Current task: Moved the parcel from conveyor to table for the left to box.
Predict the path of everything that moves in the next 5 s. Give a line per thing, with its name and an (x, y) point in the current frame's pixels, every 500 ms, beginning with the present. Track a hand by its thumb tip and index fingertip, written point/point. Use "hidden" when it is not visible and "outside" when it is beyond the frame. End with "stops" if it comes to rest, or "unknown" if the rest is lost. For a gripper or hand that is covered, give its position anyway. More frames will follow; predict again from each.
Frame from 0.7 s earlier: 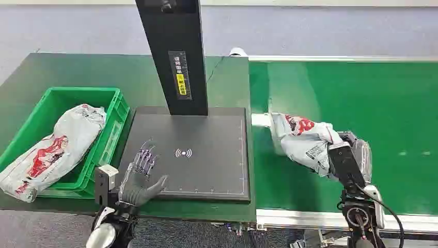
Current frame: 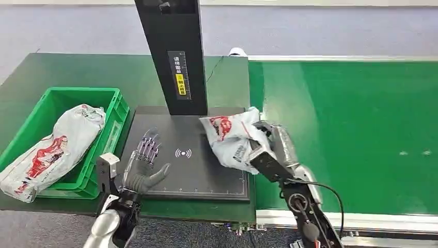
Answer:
white plastic parcel with red print: (236, 140) (218, 157) (200, 174) (194, 180) (197, 179) (198, 178) (197, 179) (199, 181) (200, 182) (188, 173) (171, 160)
left robot hand: (169, 164)/(158, 136) (173, 165)/(163, 137) (177, 166)/(167, 139) (179, 169)/(169, 138) (181, 175)/(169, 137) (188, 184)/(178, 138) (197, 196)/(201, 149) (196, 198)/(211, 166) (198, 191)/(206, 170) (187, 178)/(186, 158) (167, 166)/(162, 143)
right robot hand: (250, 142)/(254, 125) (226, 164)/(226, 140) (201, 185)/(197, 154) (202, 188)/(203, 151) (220, 178)/(230, 135) (235, 171)/(250, 126) (240, 167)/(257, 125) (241, 166)/(259, 124) (244, 168)/(262, 126) (245, 170)/(264, 127) (245, 172)/(264, 128)

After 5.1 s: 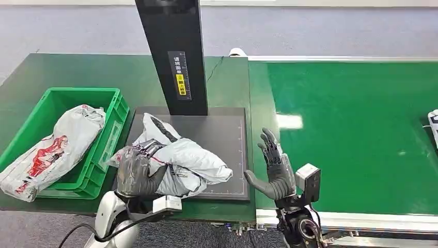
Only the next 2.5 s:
white plastic parcel with red print: (170, 160) (131, 143) (98, 129) (75, 119) (79, 118) (81, 119)
white parcel with black lettering: (435, 132) (434, 136) (433, 140) (432, 145) (431, 150) (429, 153)
left robot hand: (166, 166)/(161, 143) (121, 144)/(107, 129) (84, 128)/(64, 119) (62, 119)/(42, 111) (68, 113)/(51, 99) (73, 113)/(51, 89)

